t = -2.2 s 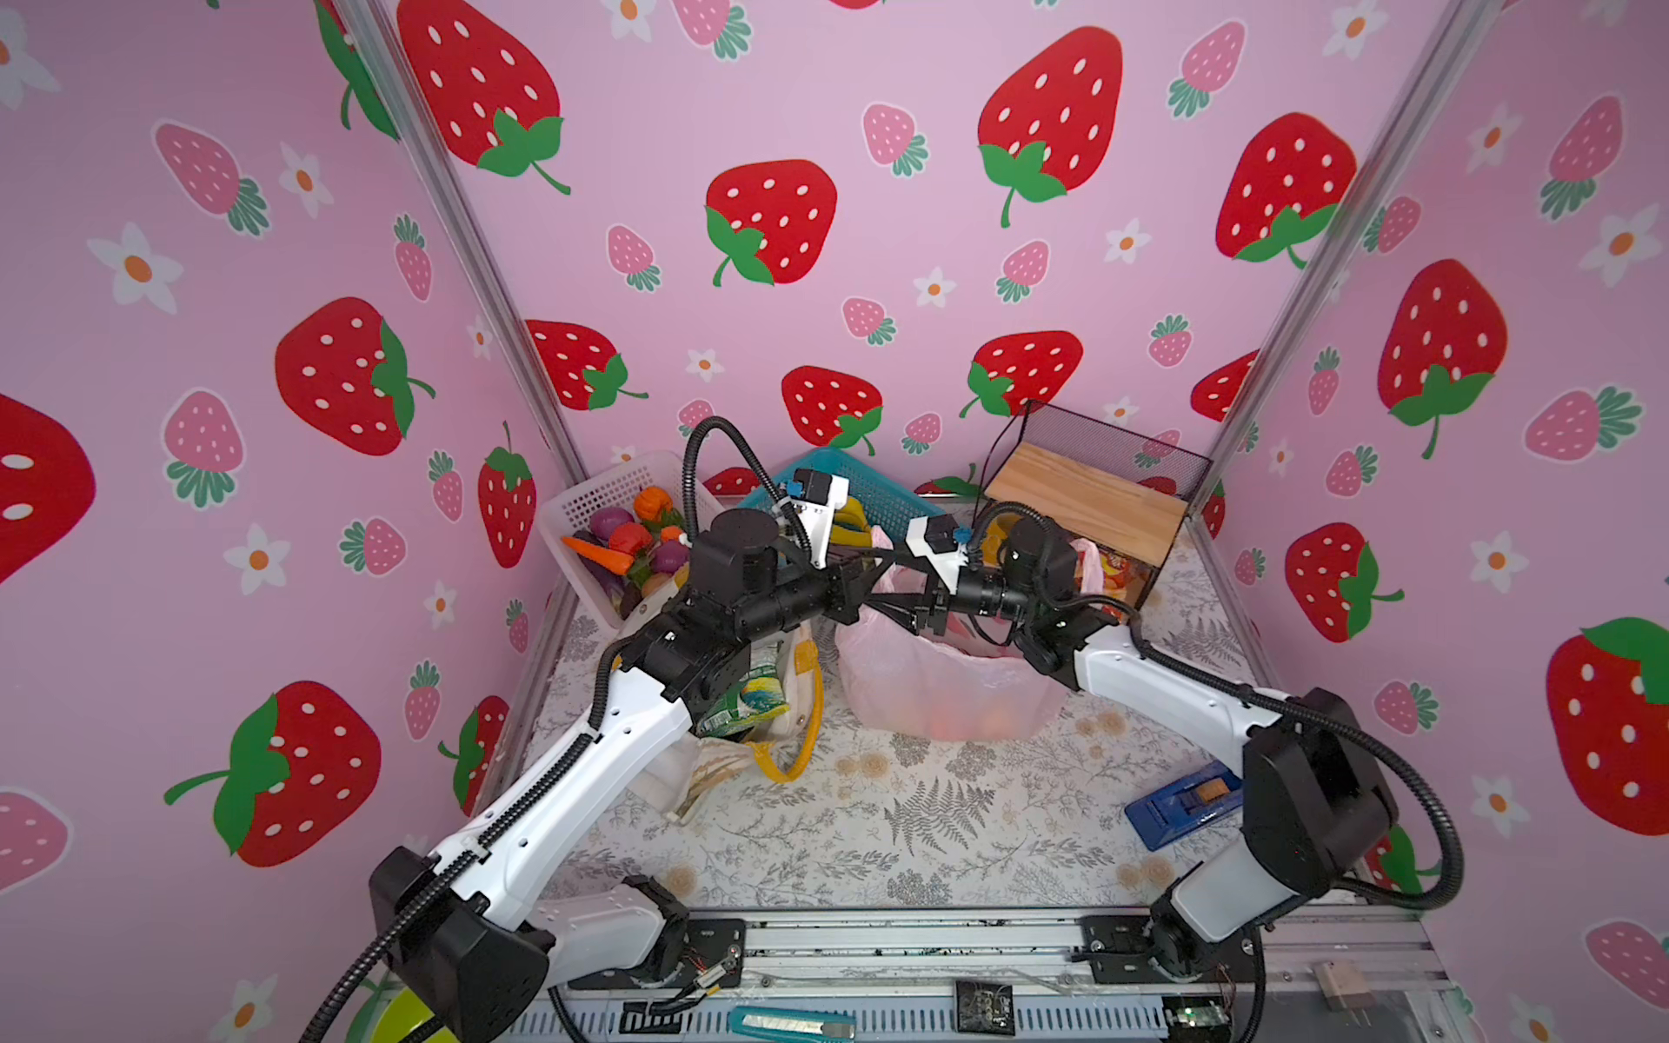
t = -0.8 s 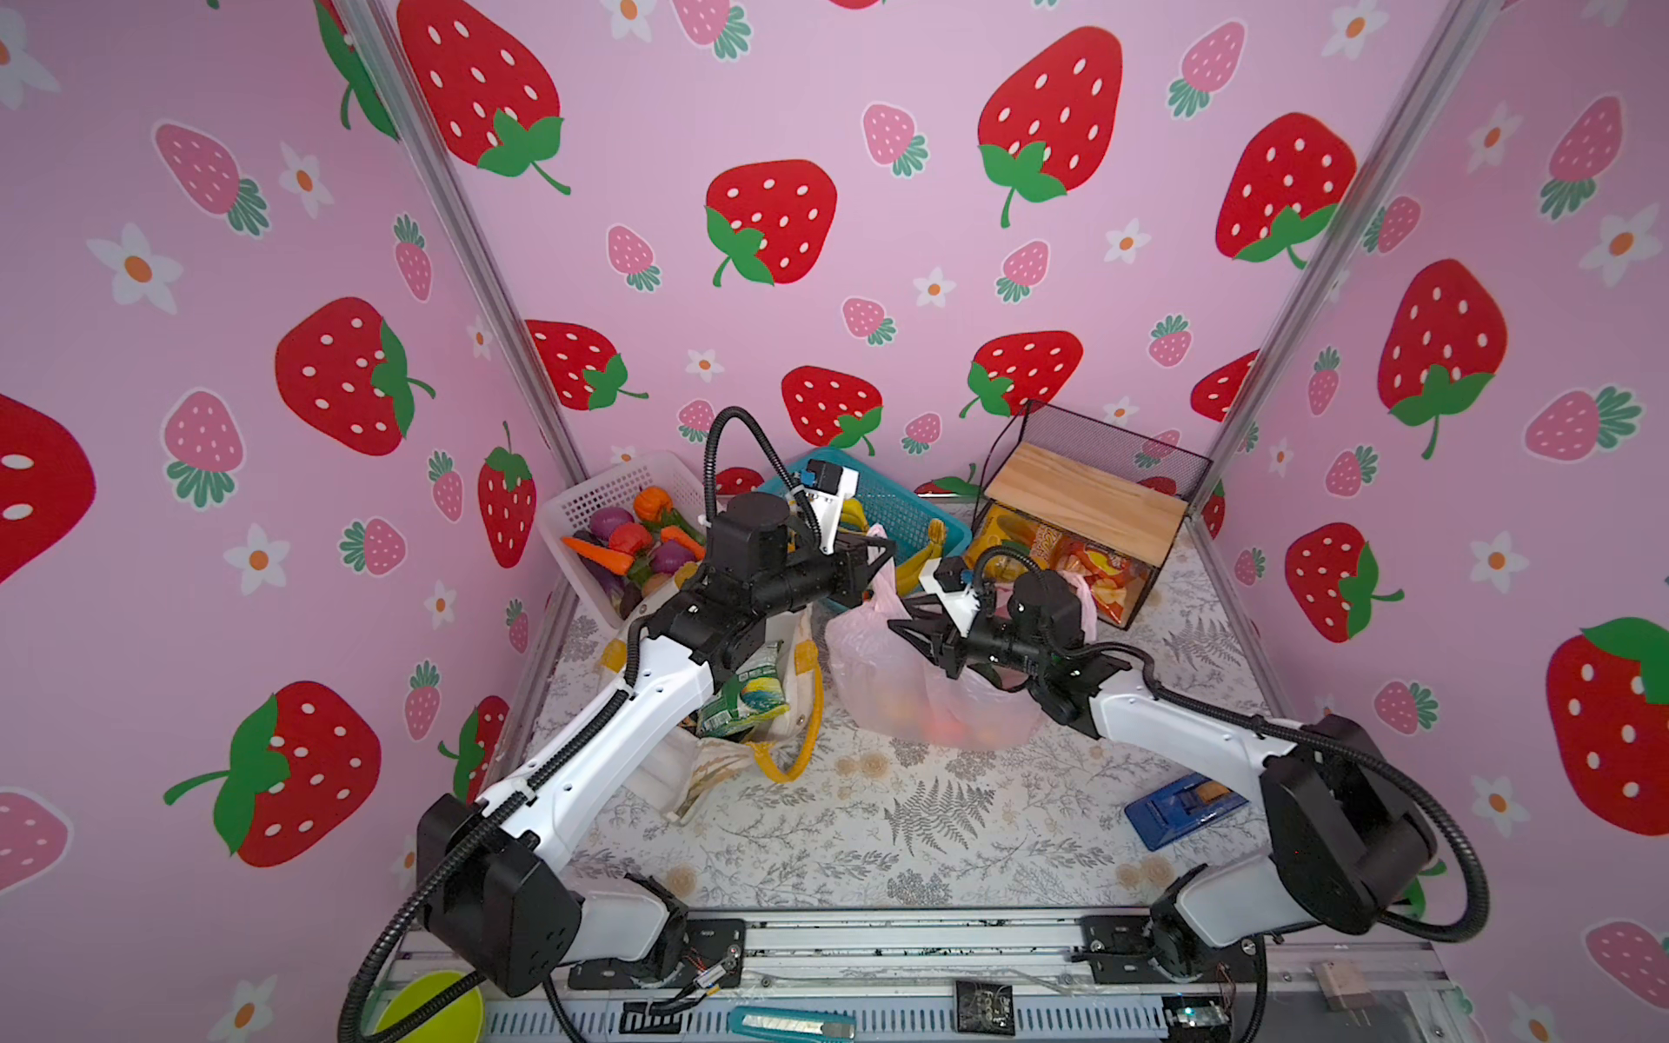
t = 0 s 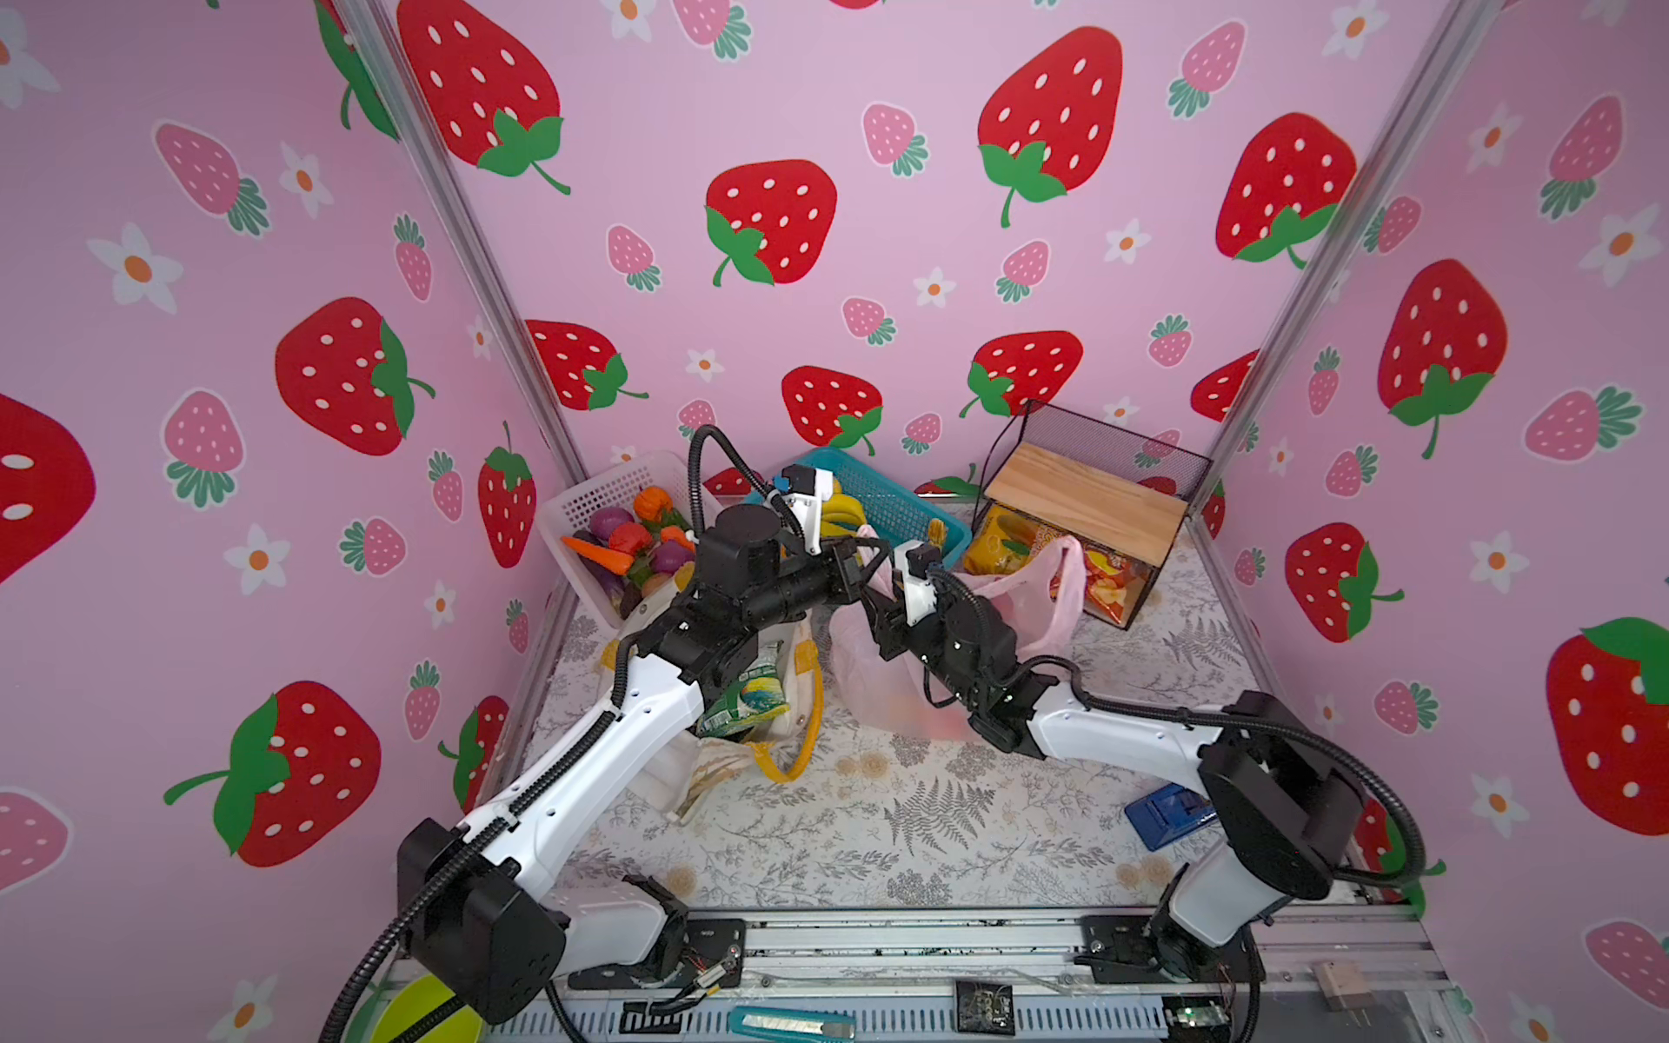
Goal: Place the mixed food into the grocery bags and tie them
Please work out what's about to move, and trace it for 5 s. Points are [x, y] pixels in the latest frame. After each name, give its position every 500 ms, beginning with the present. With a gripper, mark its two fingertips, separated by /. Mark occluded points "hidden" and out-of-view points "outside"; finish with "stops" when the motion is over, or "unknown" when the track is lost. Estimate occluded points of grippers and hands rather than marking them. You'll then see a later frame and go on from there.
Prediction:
robot's left gripper: [888, 546]/[888, 546] [881, 540]/[881, 540] [865, 529]/[865, 529] [859, 531]/[868, 531] [868, 500]/[920, 530] [1007, 510]/[1051, 541] [1021, 531]/[1021, 531] [1036, 534]/[1036, 534] [1007, 529]/[1025, 536] [995, 528]/[1043, 548] [1031, 558]/[1032, 558]
robot's right gripper: [857, 581]/[880, 571] [854, 600]/[908, 562] [1007, 610]/[1066, 551] [1018, 608]/[1030, 598] [1023, 592]/[1023, 592] [1014, 606]/[1014, 606] [1007, 608]/[1045, 567] [965, 589]/[995, 556] [994, 582]/[995, 582] [997, 584]/[997, 584] [985, 596]/[1007, 590]

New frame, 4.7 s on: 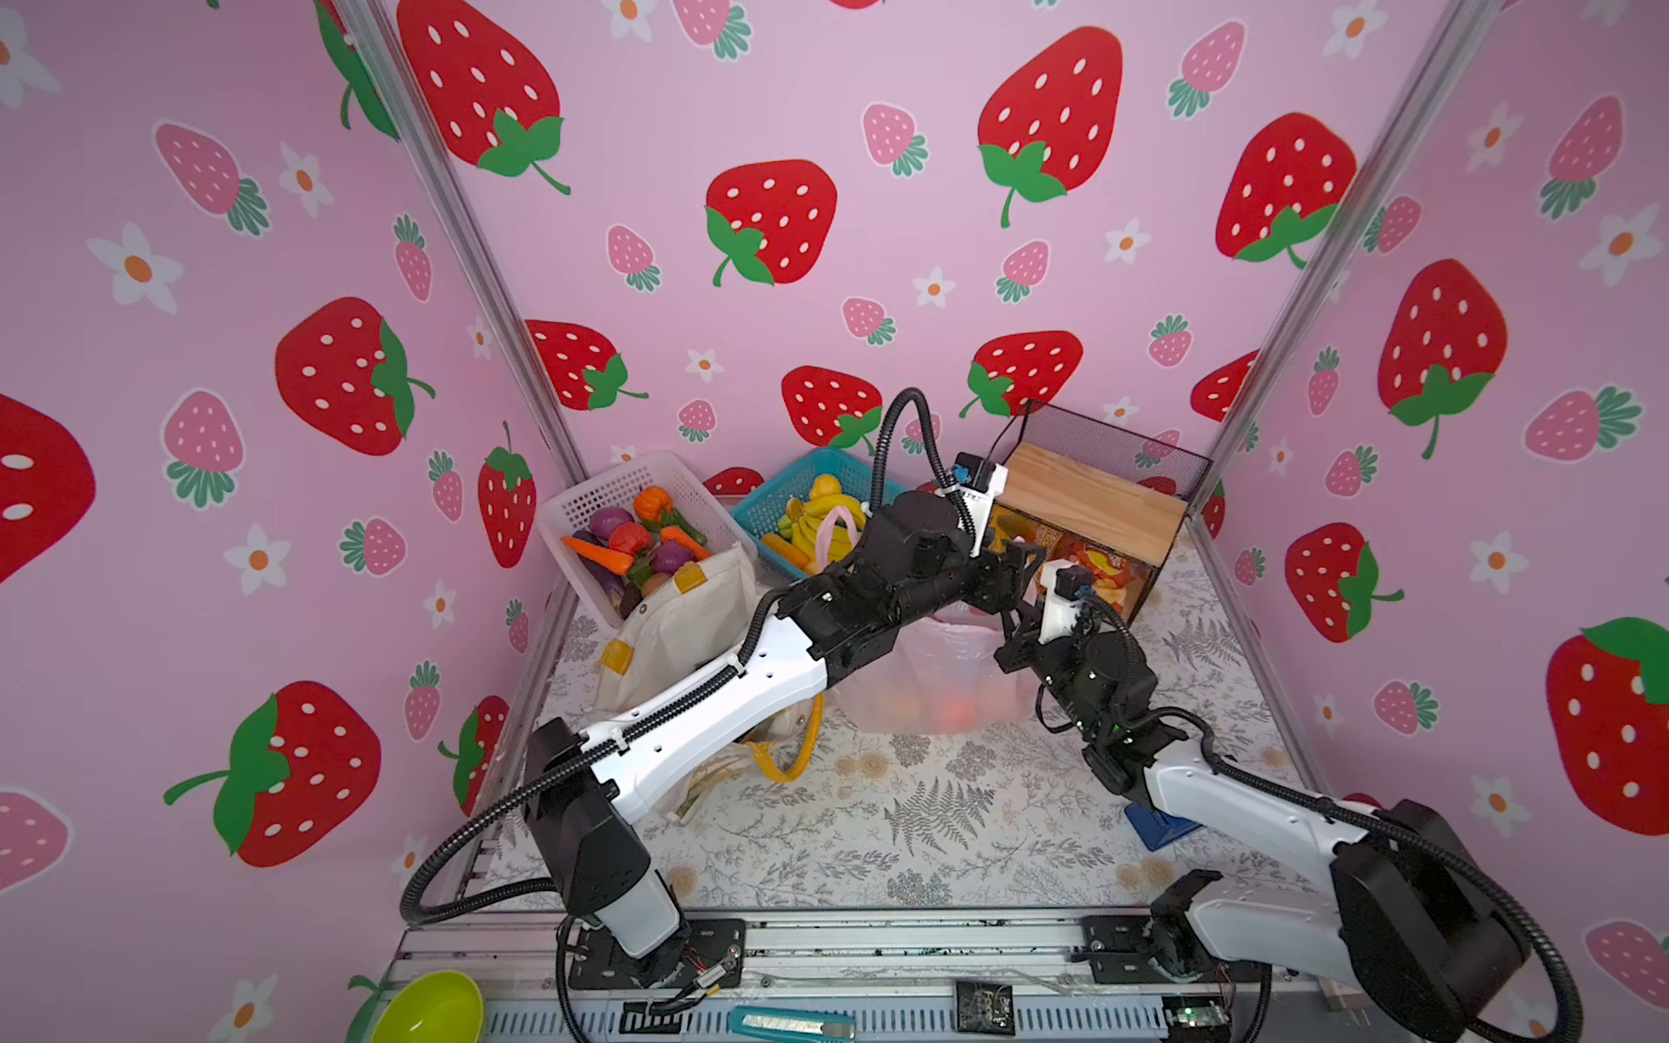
robot's left gripper: [996, 534]/[1043, 551] [1018, 556]/[1018, 556] [1015, 581]/[1015, 581] [1014, 581]/[1014, 582] [1011, 572]/[1011, 572] [1012, 574]/[1012, 574] [958, 552]/[983, 590] [798, 579]/[847, 621] [822, 544]/[843, 580] [848, 556]/[855, 573] [876, 578]/[876, 579]
robot's right gripper: [995, 586]/[995, 586] [1004, 604]/[1041, 577] [969, 633]/[975, 576] [952, 632]/[952, 631] [962, 641]/[966, 618] [965, 623]/[966, 613] [983, 605]/[983, 605] [999, 593]/[999, 593] stops

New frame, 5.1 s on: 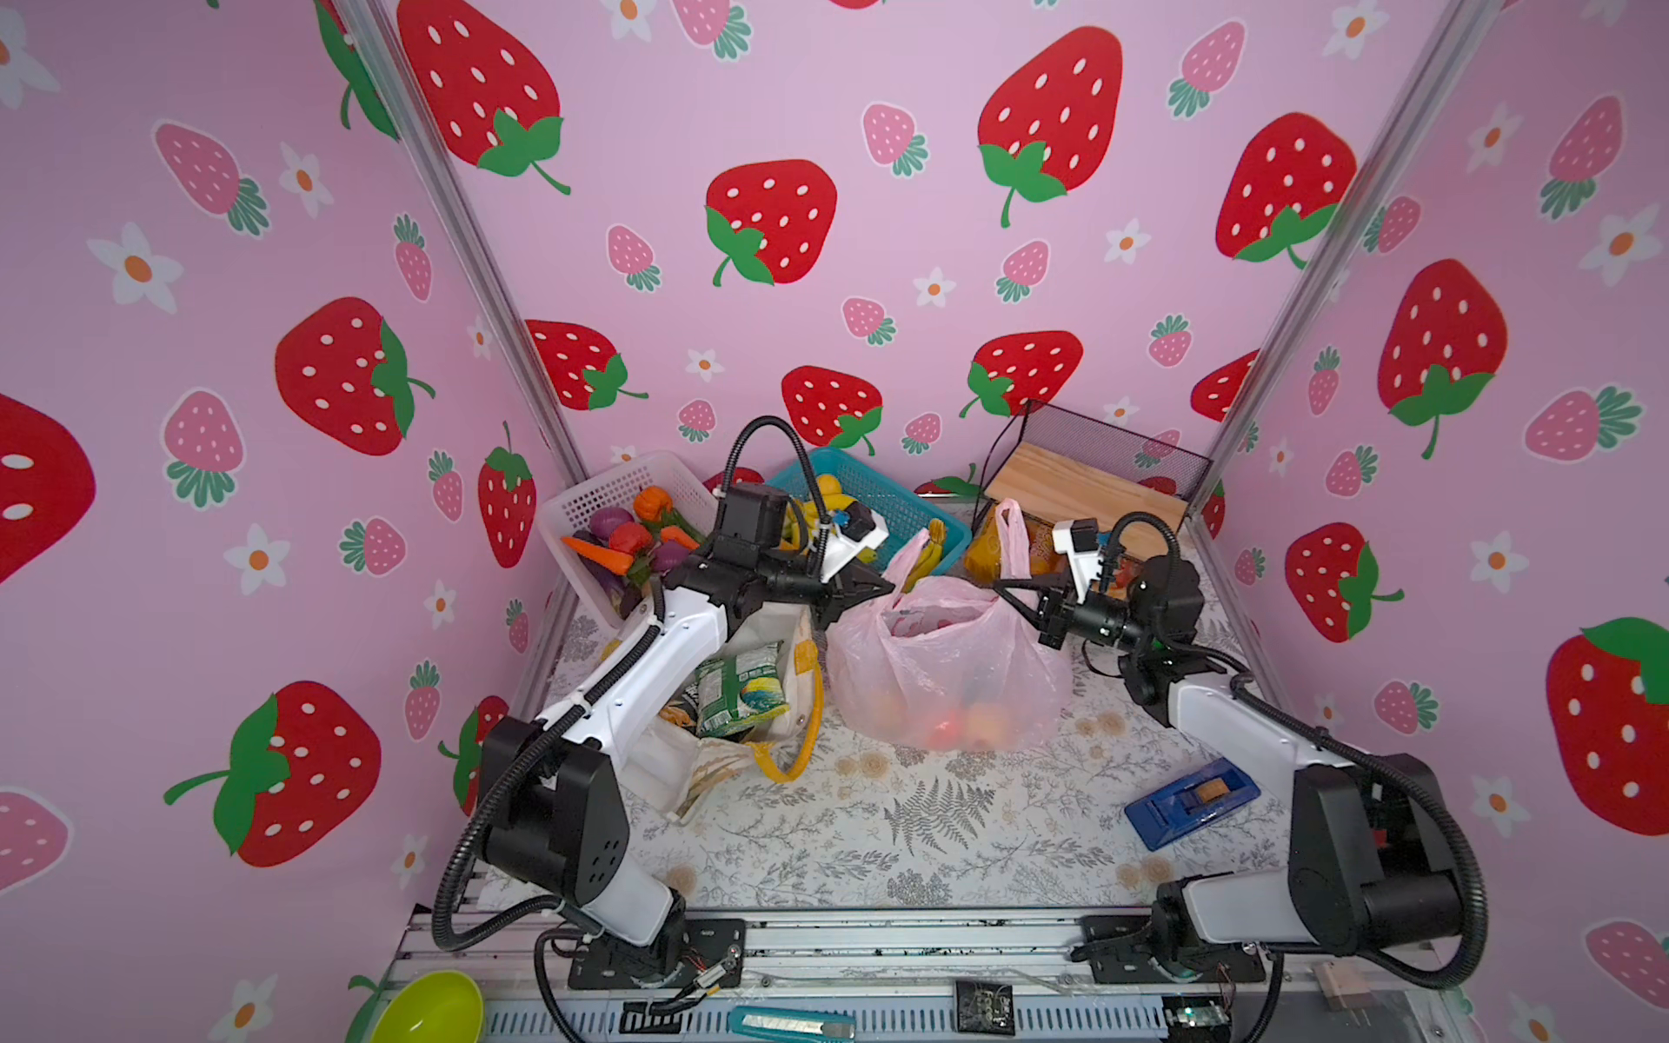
robot's left gripper: [893, 587]/[893, 588] [955, 592]/[956, 592] [966, 601]/[966, 601] [966, 604]/[966, 604] [965, 605]/[965, 605] [957, 562]/[967, 607] [995, 536]/[1001, 549] [970, 604]/[970, 604] [968, 605]/[968, 605] [971, 610]/[971, 610] [982, 619]/[982, 619]

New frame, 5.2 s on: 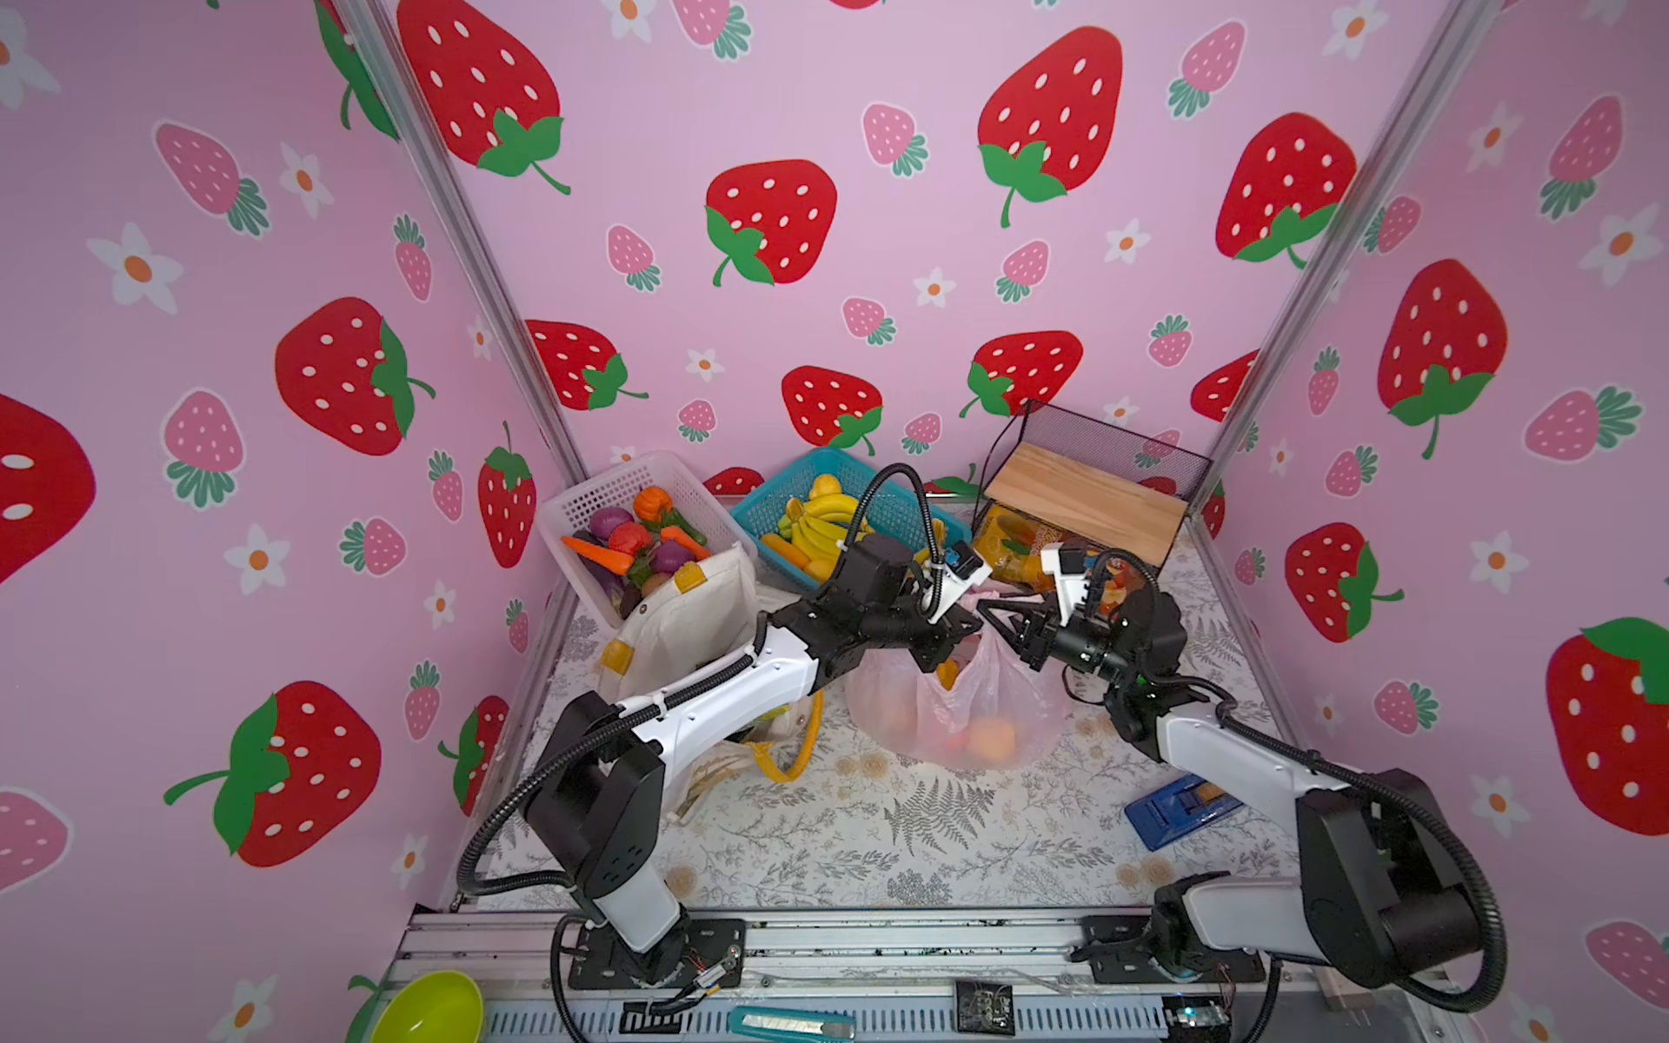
robot's left gripper: [981, 626]/[981, 626] [960, 639]/[976, 661] [941, 597]/[963, 639] [959, 603]/[970, 628] [962, 614]/[962, 614] [960, 614]/[960, 614] [962, 620]/[962, 620] [955, 616]/[955, 624] [937, 606]/[937, 606] stops

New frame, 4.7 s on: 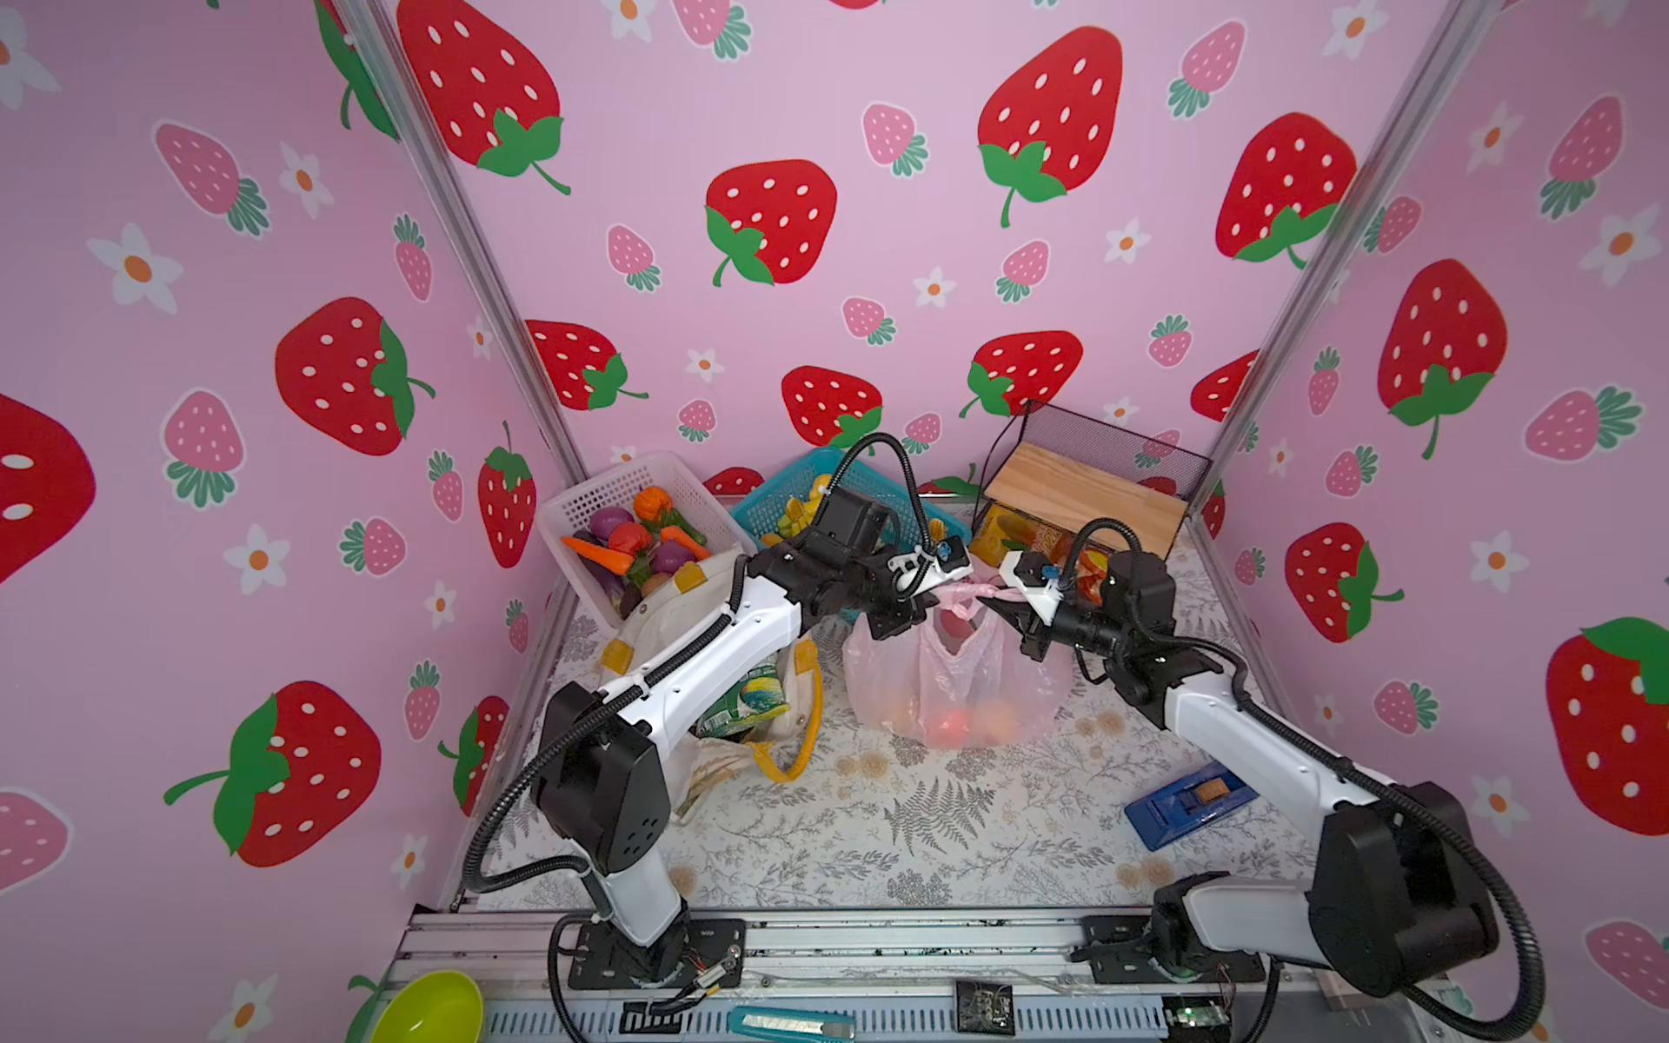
robot's left gripper: [936, 602]/[936, 602] [941, 614]/[941, 614] [970, 624]/[970, 624] [1009, 639]/[1009, 639] [986, 641]/[1018, 672] [932, 600]/[952, 619] [983, 659]/[996, 671] [951, 635]/[977, 668] [931, 620]/[945, 656] [952, 614]/[958, 637] [958, 629]/[959, 629]

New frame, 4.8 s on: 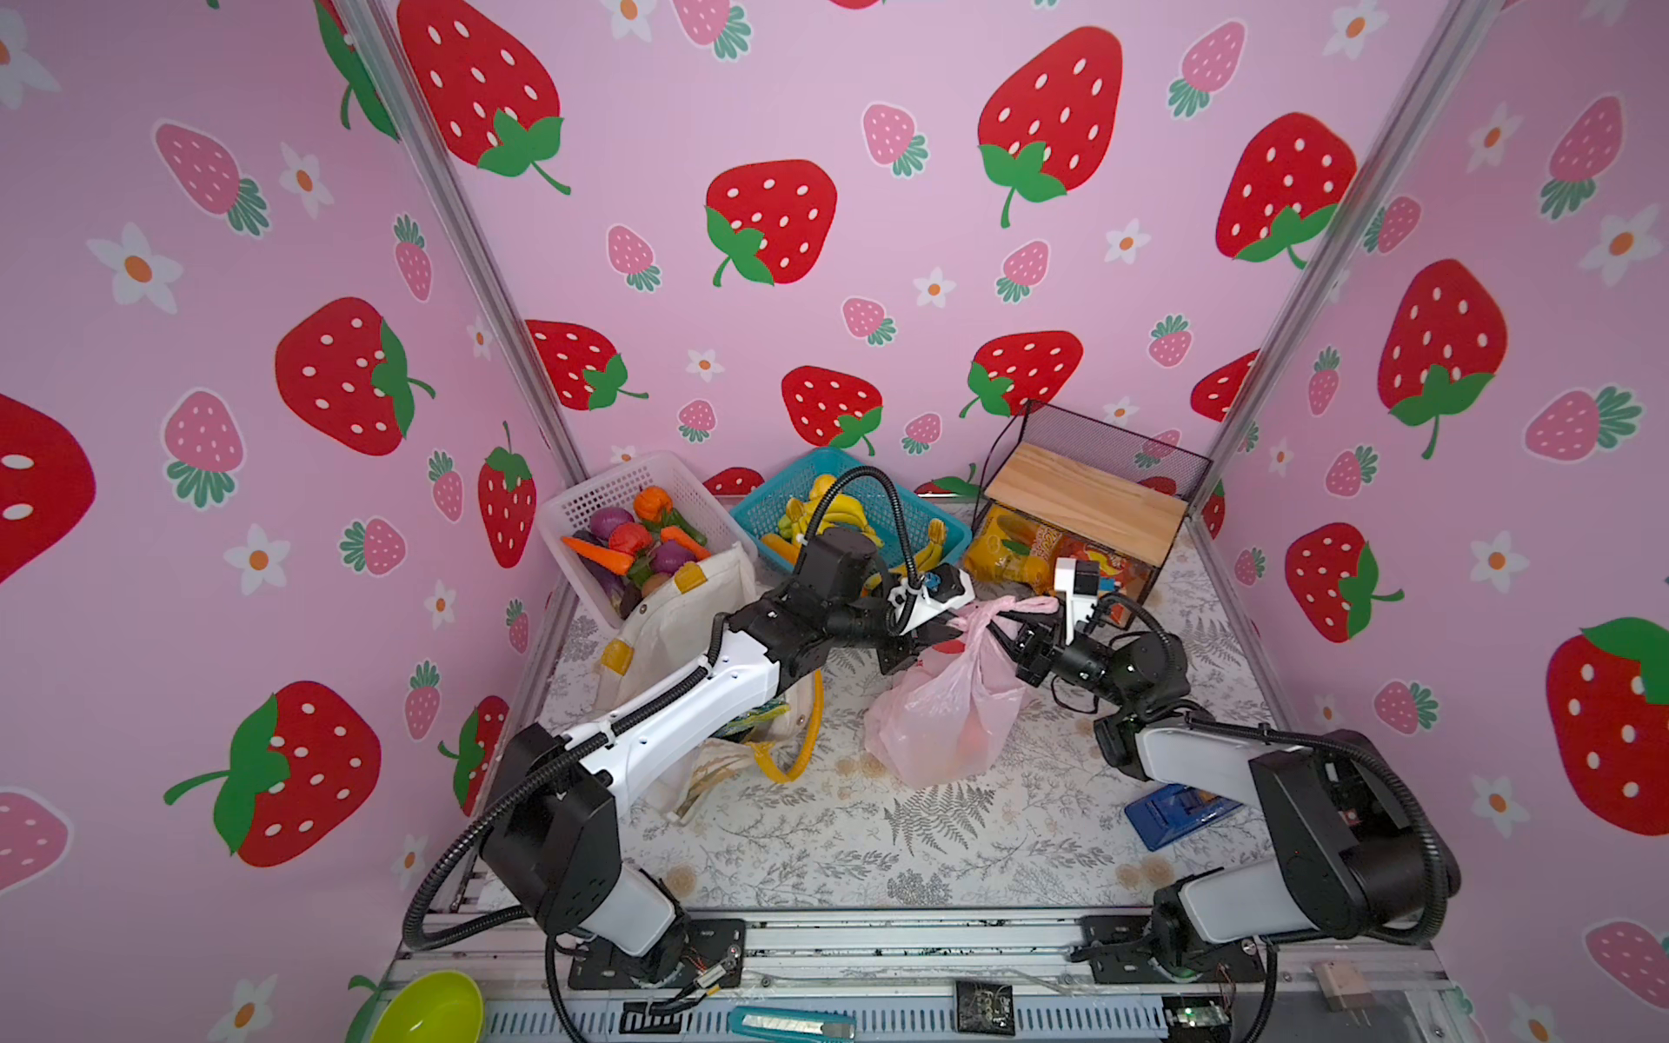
pink plastic bag: [949, 696] [952, 692] [955, 688] [955, 688] [955, 687] [955, 671] [955, 664] [952, 676] [949, 682] [947, 674] [936, 664]
robot's left gripper: [957, 622]/[960, 634] [955, 621]/[955, 621] [956, 623]/[957, 623] [958, 625]/[958, 626] [957, 627]/[957, 628] [880, 596]/[880, 596] [840, 617]/[849, 621] [795, 577]/[852, 589] [673, 628]/[744, 620] [595, 652]/[669, 637] [679, 664]/[682, 663]
robot's right gripper: [975, 609]/[975, 609] [1001, 622]/[1015, 599] [1017, 618]/[1035, 596] [1018, 612]/[1031, 593] [1028, 592]/[1029, 592] [1072, 601]/[1072, 601] [1096, 640]/[1105, 642] [950, 617]/[1005, 585] [961, 655]/[981, 644] [972, 624]/[972, 623] [963, 619]/[963, 619]

